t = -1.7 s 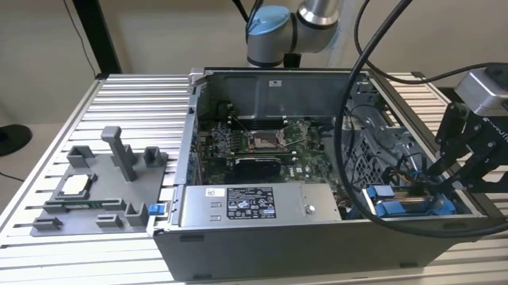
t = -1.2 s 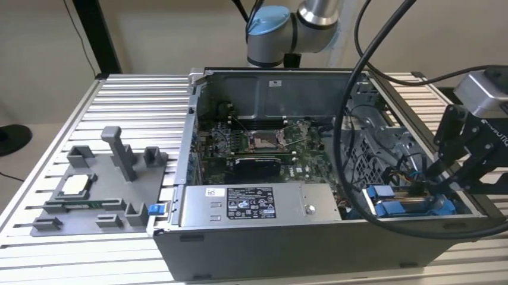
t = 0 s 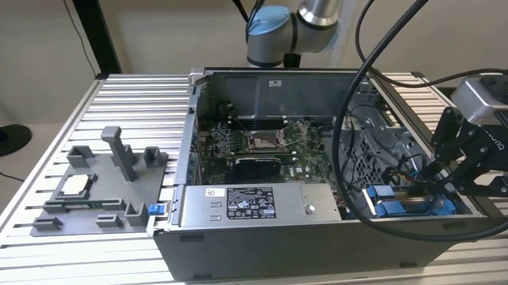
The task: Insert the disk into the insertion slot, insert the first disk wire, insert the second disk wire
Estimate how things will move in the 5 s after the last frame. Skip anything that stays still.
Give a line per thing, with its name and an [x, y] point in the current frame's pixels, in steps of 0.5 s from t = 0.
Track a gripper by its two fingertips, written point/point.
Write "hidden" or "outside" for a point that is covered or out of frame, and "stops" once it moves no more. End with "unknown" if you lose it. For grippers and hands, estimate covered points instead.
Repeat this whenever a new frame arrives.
disk wire with black connector: [414, 185] [412, 186] [413, 184] [416, 180] [409, 182] [406, 182] [403, 182] stops
gripper: [424, 152]/[453, 203] [431, 180]/[431, 180] [437, 173]/[437, 173] [428, 173]/[428, 173] [416, 176]/[416, 176] [412, 178]/[412, 178] stops

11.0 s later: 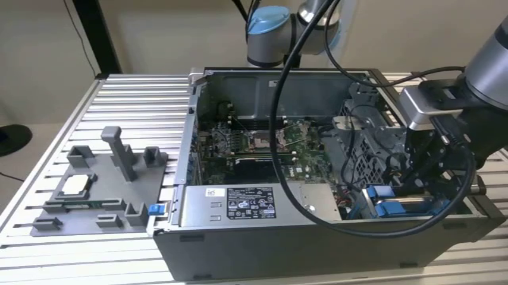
gripper: [409, 182]/[409, 182] [407, 180]/[407, 180] [406, 180]/[406, 180] [407, 181]/[407, 181] [407, 182]/[407, 182] [405, 184]/[405, 184] [405, 184]/[405, 184] [402, 175]/[411, 192] [399, 153]/[427, 203] [406, 149]/[435, 198] [416, 148]/[447, 197]

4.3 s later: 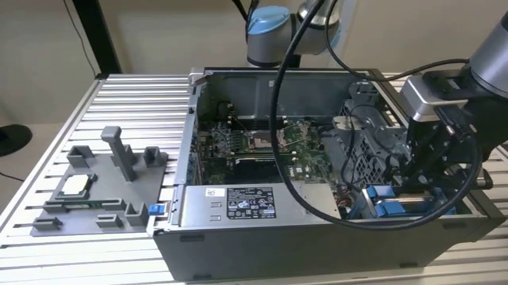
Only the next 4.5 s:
gripper: [402, 149]/[430, 199] [413, 148]/[444, 198] [425, 175]/[425, 175] [425, 176]/[425, 176] [422, 180]/[422, 180] [421, 182]/[421, 182] [425, 177]/[425, 177] [432, 167]/[432, 167] [438, 160]/[438, 160] [439, 160]/[439, 160]

